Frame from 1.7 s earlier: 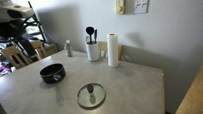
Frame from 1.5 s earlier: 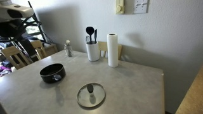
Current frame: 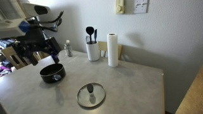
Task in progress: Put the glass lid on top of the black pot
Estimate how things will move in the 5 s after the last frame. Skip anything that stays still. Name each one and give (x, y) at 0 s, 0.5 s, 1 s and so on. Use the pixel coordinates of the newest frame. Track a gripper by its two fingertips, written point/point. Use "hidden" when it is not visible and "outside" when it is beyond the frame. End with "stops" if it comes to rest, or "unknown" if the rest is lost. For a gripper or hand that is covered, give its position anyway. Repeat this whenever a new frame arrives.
glass lid with black knob: (91, 95) (91, 95) (91, 95) (91, 95) (91, 95) (91, 95) (91, 95) (92, 95) (96, 91) (92, 81) (83, 68)
gripper: (58, 62)/(37, 64) (69, 68)/(47, 73) (87, 77)/(68, 83) (88, 78)/(70, 83) (91, 82)/(74, 87) (97, 85)/(82, 90) (96, 90)/(83, 94) (95, 90)/(89, 92) (98, 89)/(92, 91) (100, 73)/(94, 76) (91, 58)/(85, 61)

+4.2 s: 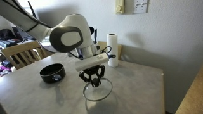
glass lid with black knob: (98, 89) (88, 76) (79, 63) (70, 60) (61, 63) (52, 64) (48, 66) (43, 66) (41, 67) (43, 67) (44, 67)
gripper: (100, 84)/(94, 86) (97, 66)/(91, 69) (84, 54)/(79, 57) (70, 55)/(65, 57) (64, 58)/(58, 61) (52, 60)/(47, 62) (52, 62)/(46, 64) (45, 62)/(40, 64) stops

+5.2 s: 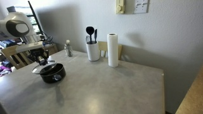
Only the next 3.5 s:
glass lid with black knob: (44, 67) (49, 66) (50, 67) (51, 69) (49, 69) stops
gripper: (47, 63)/(42, 65) (51, 63)/(46, 64) (55, 63)/(50, 64) (54, 65)/(49, 66) (52, 65)/(47, 66) (51, 66)/(46, 67) (54, 65)/(43, 67) (52, 59)/(39, 62)

